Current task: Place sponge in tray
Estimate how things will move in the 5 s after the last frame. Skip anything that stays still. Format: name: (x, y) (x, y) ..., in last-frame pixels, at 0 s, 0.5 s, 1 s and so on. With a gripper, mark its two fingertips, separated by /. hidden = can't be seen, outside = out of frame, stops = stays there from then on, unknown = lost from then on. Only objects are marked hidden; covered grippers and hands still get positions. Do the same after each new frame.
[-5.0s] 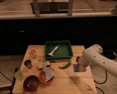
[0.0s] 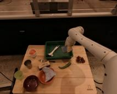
blue-gray sponge: (65, 49) (65, 50) (65, 50) (65, 50) (65, 51) (65, 51) (65, 51) (65, 52) (65, 52) stops
robot's right gripper: (66, 49)/(66, 48) (65, 49)/(65, 49) (65, 50)/(65, 49) (65, 50)/(64, 49) (64, 50)/(64, 50) (64, 51)/(64, 50) (64, 51)/(64, 51) (64, 52)/(64, 51) (65, 52)/(64, 52) stops

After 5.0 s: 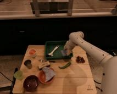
blue-gray sponge: (65, 53) (65, 53) (65, 52) (65, 52) (66, 52) (66, 52) (66, 52) (67, 52) (67, 51) stops
robot's right gripper: (65, 52)/(65, 52) (66, 52)/(66, 52) (67, 52)/(66, 51) (67, 52)/(67, 51) (68, 52)/(67, 51) (68, 51)/(67, 51) (68, 51)/(68, 51) stops

